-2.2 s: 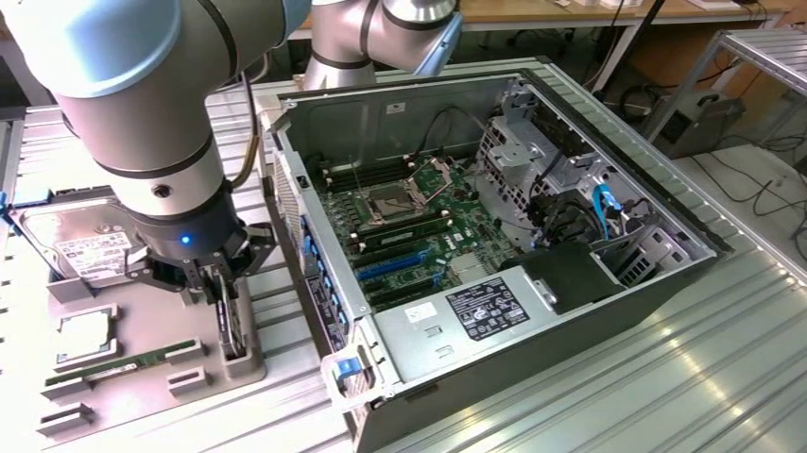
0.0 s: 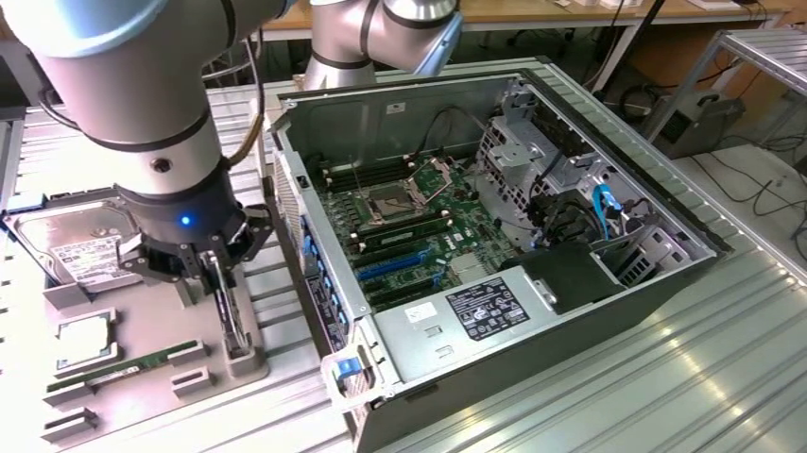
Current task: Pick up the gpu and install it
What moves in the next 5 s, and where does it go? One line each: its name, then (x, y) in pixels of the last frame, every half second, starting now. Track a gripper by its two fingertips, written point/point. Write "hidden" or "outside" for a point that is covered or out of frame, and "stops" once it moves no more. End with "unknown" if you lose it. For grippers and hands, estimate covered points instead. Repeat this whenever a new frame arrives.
graphics card with black fan: (224, 284) (223, 266) (222, 247) (221, 229) (232, 207) (251, 190) (287, 172) (325, 158) (349, 158) (372, 158) (396, 157)
gripper: (230, 284)/(214, 289) (228, 268)/(211, 273) (226, 248)/(208, 253) (232, 223)/(212, 228) (244, 202)/(223, 207) (264, 181)/(243, 186) (293, 156)/(272, 160) (331, 144)/(310, 148) (361, 139)/(341, 143) (388, 140)/(370, 143) (410, 143)/(393, 147)

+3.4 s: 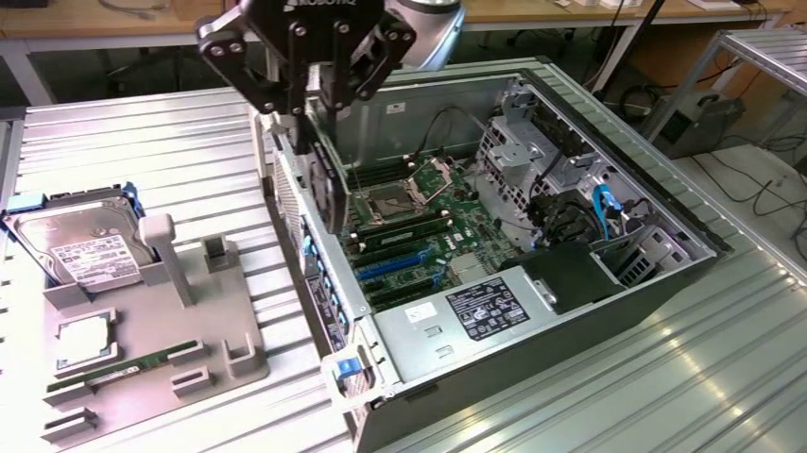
graphics card with black fan: (320, 159) (344, 158) (368, 158) (391, 157) (418, 158) (440, 160) (454, 161) (464, 161) stops
gripper: (325, 145)/(304, 149) (354, 140)/(335, 144) (383, 139)/(365, 143) (405, 143)/(388, 146) (430, 146)/(415, 149) (452, 148)/(437, 151) (469, 150)/(455, 153) (484, 153)/(471, 156) stops

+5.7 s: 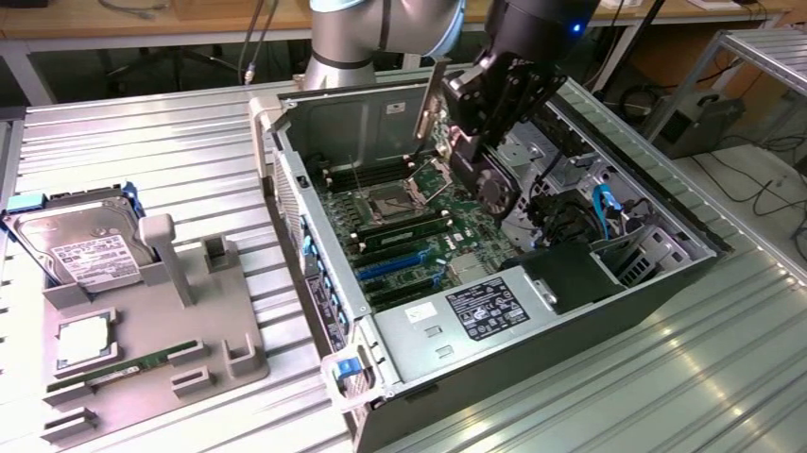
graphics card with black fan: (469, 164) (468, 164) (467, 165) (465, 167) (463, 168) (462, 169) (460, 170) (458, 172) (456, 175) stops
gripper: (484, 154)/(472, 157) (482, 155)/(471, 160) (481, 156)/(471, 162) (480, 157)/(472, 164) (479, 158)/(472, 165) (478, 159)/(473, 168) (477, 160)/(474, 169) (476, 161)/(475, 171) (475, 164)/(476, 174) (473, 167)/(476, 178) (472, 170)/(476, 180)

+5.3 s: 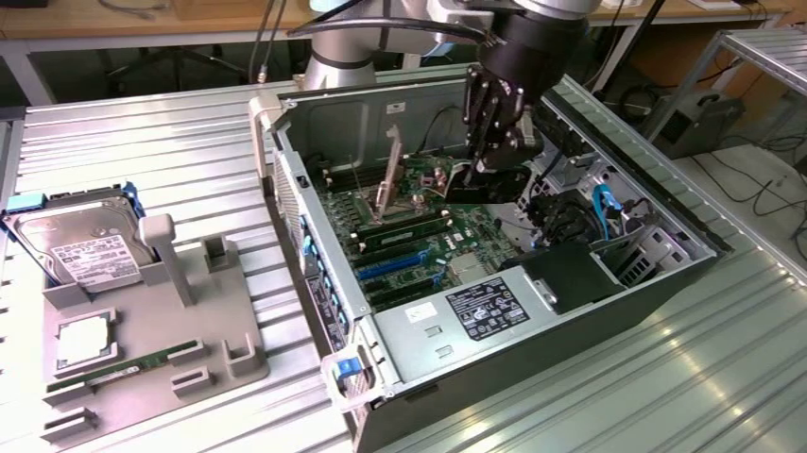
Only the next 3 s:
graphics card with black fan: (454, 182) (453, 186) (448, 190) (441, 195) (431, 201) (420, 208) (409, 214)
gripper: (471, 172)/(476, 183) (469, 175)/(476, 186) (466, 179)/(473, 189) (455, 182)/(461, 193) (441, 191)/(447, 202) (428, 198)/(434, 209) (420, 203)/(426, 213)

